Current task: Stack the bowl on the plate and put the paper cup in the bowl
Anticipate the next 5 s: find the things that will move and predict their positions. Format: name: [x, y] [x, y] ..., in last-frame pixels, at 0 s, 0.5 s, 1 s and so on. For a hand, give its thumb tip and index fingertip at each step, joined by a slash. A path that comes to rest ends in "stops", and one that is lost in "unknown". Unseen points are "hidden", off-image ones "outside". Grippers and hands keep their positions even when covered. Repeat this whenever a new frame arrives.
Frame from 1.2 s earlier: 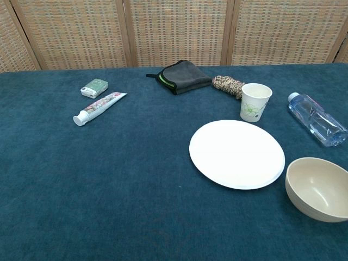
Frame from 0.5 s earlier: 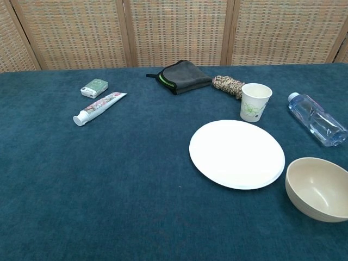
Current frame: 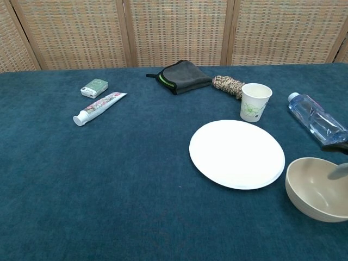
beige bowl: [321, 190] [306, 178] [281, 150] [251, 126] [239, 133] [247, 135] stops
right robot hand: [347, 202]/[328, 177] [339, 187]/[325, 179] [316, 155]/[310, 154] [279, 126]/[272, 123] [258, 137]/[244, 122] [264, 146]/[232, 102] [280, 122]/[247, 77] [277, 100]/[258, 78] [272, 105]/[262, 94] [264, 97]/[261, 92] [268, 100]/[265, 95]

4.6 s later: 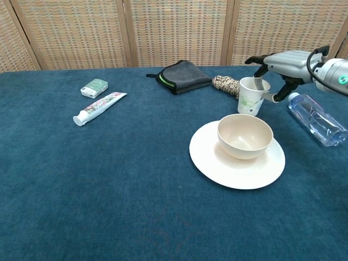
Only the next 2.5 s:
white paper cup with green flower: [253, 96] [255, 101] [256, 109] [249, 123] [245, 132] [246, 132]
right robot hand: [263, 95]/[260, 90] [269, 101]/[266, 96] [272, 109]/[269, 105] [266, 123]/[260, 120] [271, 130]/[252, 120] [284, 127]/[246, 91]

